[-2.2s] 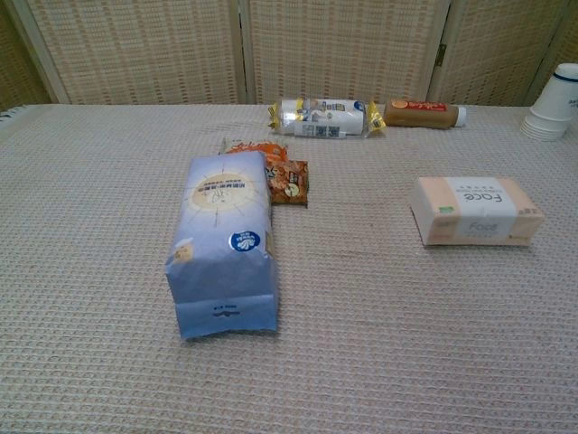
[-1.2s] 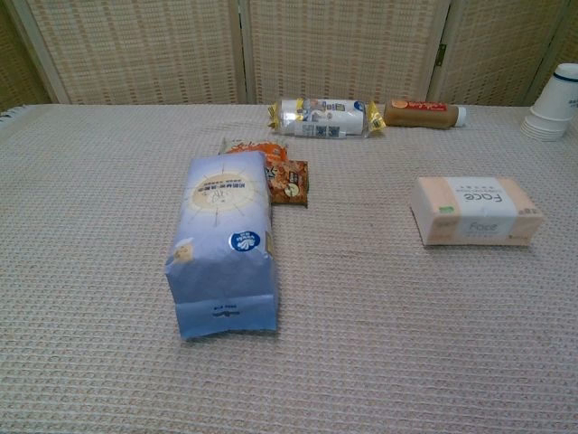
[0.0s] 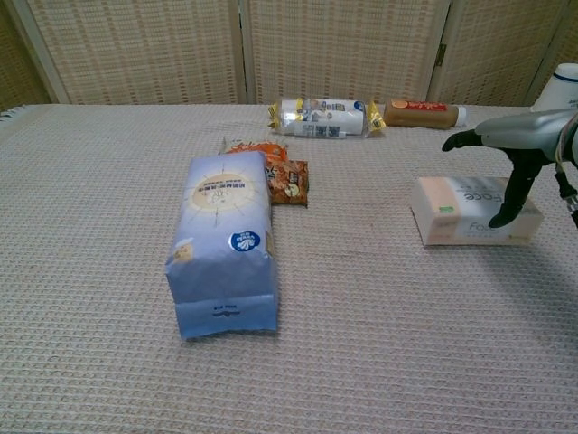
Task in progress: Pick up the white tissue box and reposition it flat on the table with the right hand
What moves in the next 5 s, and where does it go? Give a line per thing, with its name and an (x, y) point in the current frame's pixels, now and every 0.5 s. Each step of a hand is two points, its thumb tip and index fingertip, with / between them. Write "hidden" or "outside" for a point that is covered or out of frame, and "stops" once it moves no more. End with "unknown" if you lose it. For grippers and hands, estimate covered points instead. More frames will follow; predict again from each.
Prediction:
white and peach tissue pack: (476, 211) (476, 211) (478, 213) (476, 209) (447, 180) (426, 147) (450, 158) (458, 174) (457, 186) (452, 200) (457, 200)
right robot hand: (491, 225)/(444, 149) (464, 235)/(420, 161) (458, 238)/(421, 176) (452, 230)/(422, 177) (427, 190)/(410, 135) (426, 143)/(417, 86) (461, 153)/(454, 97) (470, 166)/(467, 115) (468, 178)/(466, 129) (462, 195)/(459, 144) (466, 201)/(457, 137)

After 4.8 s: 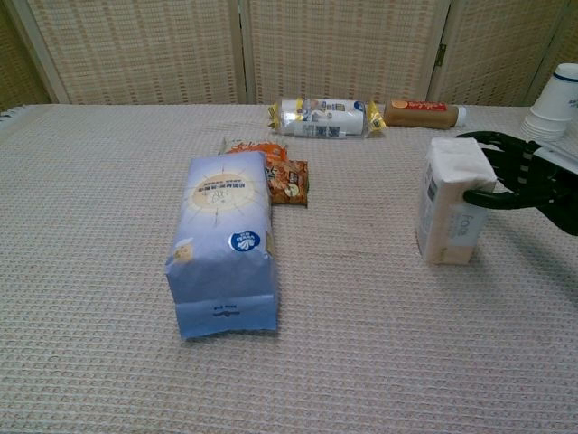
right robot hand: (466, 196)/(454, 139) (466, 209)/(461, 134) (476, 204)/(471, 127) (476, 177)/(477, 78) (475, 128)/(499, 0) (516, 164)/(493, 65) (480, 178)/(449, 98) (479, 189)/(447, 113) (477, 194)/(446, 122) (472, 189)/(444, 132) (471, 190)/(446, 137)

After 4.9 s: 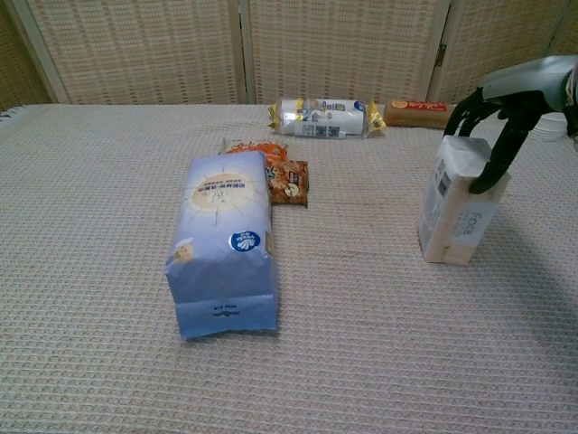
white and peach tissue pack: (461, 199) (460, 201) (453, 180) (429, 144) (421, 140) (427, 176) (417, 200) (423, 210) (437, 221) (445, 226) (448, 228)
right robot hand: (471, 191)/(445, 137) (467, 188)/(447, 139) (461, 168)/(445, 118) (458, 132)/(446, 86) (462, 132)/(453, 87) (468, 179)/(459, 127) (459, 208)/(450, 154) (467, 221)/(455, 169) (481, 239)/(467, 188) (488, 245)/(473, 193) (492, 250)/(476, 196)

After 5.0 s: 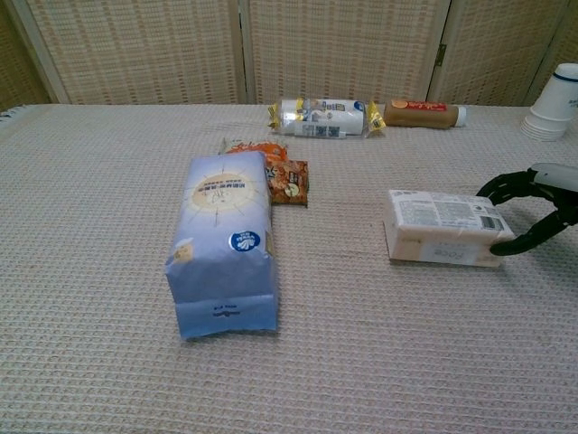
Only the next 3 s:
right robot hand: (492, 250)/(476, 196) (499, 251)/(476, 194) (509, 255)/(483, 184) (546, 240)/(516, 154) (576, 190)/(569, 96) outside outside

